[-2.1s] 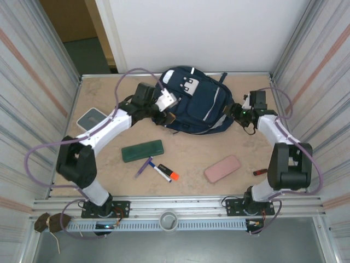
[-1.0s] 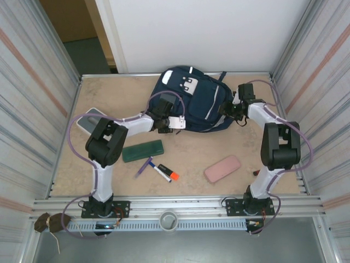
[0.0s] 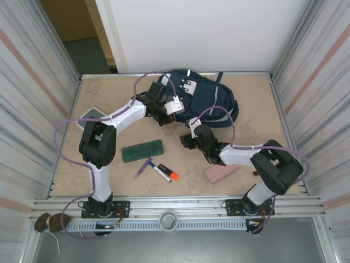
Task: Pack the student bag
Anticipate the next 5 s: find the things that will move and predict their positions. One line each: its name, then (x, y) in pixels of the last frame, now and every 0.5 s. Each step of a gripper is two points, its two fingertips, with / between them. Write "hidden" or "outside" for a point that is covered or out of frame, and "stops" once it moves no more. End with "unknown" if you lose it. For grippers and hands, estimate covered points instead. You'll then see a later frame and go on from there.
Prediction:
navy blue backpack: (199, 99) (199, 99) (199, 99) (194, 100) (190, 101) (186, 101) (182, 102) (178, 102) (174, 104) stops
robot's left gripper: (175, 119)/(175, 120) (175, 119)/(175, 120) (174, 119)/(174, 120) (169, 122)/(169, 122) (162, 118)/(164, 124) (180, 120)/(182, 131) (181, 124)/(181, 125) (165, 121)/(165, 122) (179, 121)/(181, 132) (184, 128)/(184, 128) (173, 123)/(173, 123)
robot's right gripper: (183, 135)/(192, 131) (182, 126)/(189, 123) (189, 125)/(189, 125) (205, 131)/(205, 131) (205, 133)/(206, 133) (195, 131)/(196, 131) (202, 129)/(203, 129) (208, 127)/(208, 127) (198, 129)/(198, 129) (198, 128)/(198, 128) (210, 121)/(210, 121)

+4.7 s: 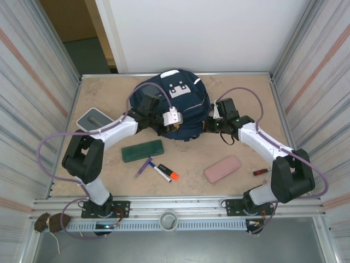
navy blue backpack: (172, 104) (173, 104) (171, 108) (172, 108) (174, 108) (178, 106) (183, 104) (189, 102) (195, 100) stops
robot's left gripper: (178, 125)/(178, 126) (169, 120)/(169, 123) (182, 119)/(184, 131) (184, 122)/(185, 123) (173, 115)/(173, 116) (172, 116)/(172, 117) (176, 119)/(176, 120) (163, 107)/(165, 111) (156, 104)/(165, 107) (182, 117)/(193, 122) (181, 118)/(194, 124)
robot's right gripper: (206, 125)/(207, 125) (209, 120)/(210, 120) (196, 123)/(196, 123) (200, 122)/(200, 122) (216, 116)/(216, 116) (219, 110)/(229, 115) (216, 108)/(217, 110) (217, 121)/(219, 122) (207, 117)/(213, 119) (207, 129)/(208, 130) (205, 130)/(206, 131)

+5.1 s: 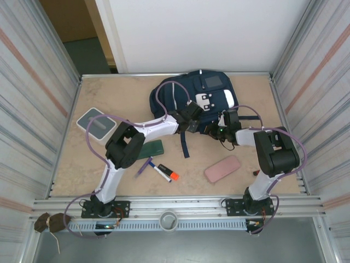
robot's left gripper: (181, 118)/(193, 124) (182, 118)/(189, 122) (185, 119)/(189, 121) (188, 118)/(191, 119) (189, 117)/(190, 118) (183, 116)/(184, 117) (189, 113)/(195, 117) (187, 113)/(194, 117) (187, 114)/(190, 115) (188, 115)/(189, 116) (186, 116)/(186, 116)
robot's right gripper: (205, 130)/(206, 131) (206, 131)/(207, 131) (206, 131)/(207, 131) (207, 132)/(207, 133) (209, 134)/(209, 134) (211, 134)/(212, 134) stops

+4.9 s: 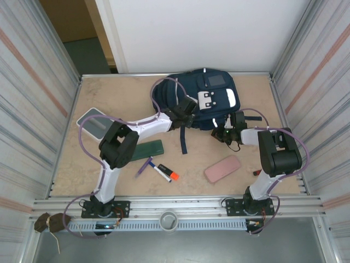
robot's left gripper: (186, 116)/(187, 116) (186, 116)/(186, 116) (185, 118)/(186, 118) (186, 116)/(189, 118) (189, 115)/(194, 118) (185, 114)/(192, 117) (186, 115)/(188, 116) (187, 115)/(188, 116) (184, 115)/(185, 115) (181, 114)/(182, 115) (181, 114)/(182, 114)
robot's right gripper: (212, 134)/(213, 134) (212, 134)/(213, 134) (212, 134)/(213, 134) (212, 134)/(213, 134) (212, 134)/(213, 134) (212, 134)/(213, 135) (214, 124)/(215, 125) (209, 117)/(211, 118) (211, 120)/(212, 121) (213, 120)/(214, 121) (211, 116)/(215, 119)

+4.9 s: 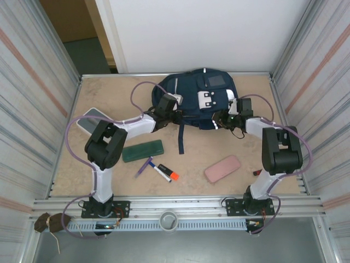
navy blue backpack: (196, 99) (198, 101) (202, 101) (202, 101) (199, 102) (198, 104) (198, 104) (196, 105) (194, 105) (192, 105) (191, 105)
robot's left gripper: (180, 114)/(181, 114) (188, 118)/(189, 118) (185, 118)/(185, 118) (183, 116)/(186, 117) (176, 123)/(181, 125) (174, 129)/(179, 131) (174, 130)/(178, 132) (174, 130)/(178, 132) (170, 125)/(176, 127) (170, 119)/(179, 123) (167, 111)/(179, 115)
robot's right gripper: (213, 118)/(216, 120) (204, 116)/(210, 123) (214, 119)/(214, 119) (216, 117)/(216, 117) (214, 119)/(214, 119) (211, 121)/(214, 122) (198, 114)/(207, 115) (201, 115)/(201, 116) (200, 106)/(200, 106) (197, 102)/(197, 102) (195, 100)/(196, 100)

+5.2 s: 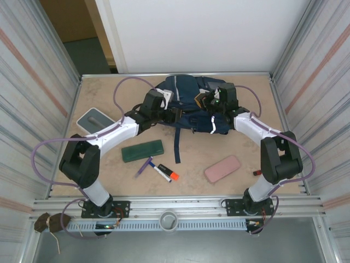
navy blue backpack: (191, 105) (193, 105) (194, 105) (194, 105) (196, 105) (201, 104) (200, 104) (199, 105) (200, 105) (201, 106) (196, 109)
robot's left gripper: (168, 110)/(179, 113) (172, 114)/(180, 116) (176, 114)/(180, 116) (181, 114)/(182, 114) (179, 115)/(179, 115) (168, 117)/(168, 117) (184, 125)/(184, 126) (188, 129)/(189, 129) (185, 127)/(185, 127) (177, 124)/(177, 124) (196, 134)/(196, 135)
robot's right gripper: (195, 98)/(196, 98) (196, 98)/(196, 98) (197, 97)/(197, 97) (198, 97)/(198, 97) (199, 98)/(199, 99) (203, 103)/(203, 103) (207, 102)/(213, 106) (199, 120)/(206, 125) (208, 120)/(208, 121) (212, 118)/(212, 119) (214, 123)/(220, 128)

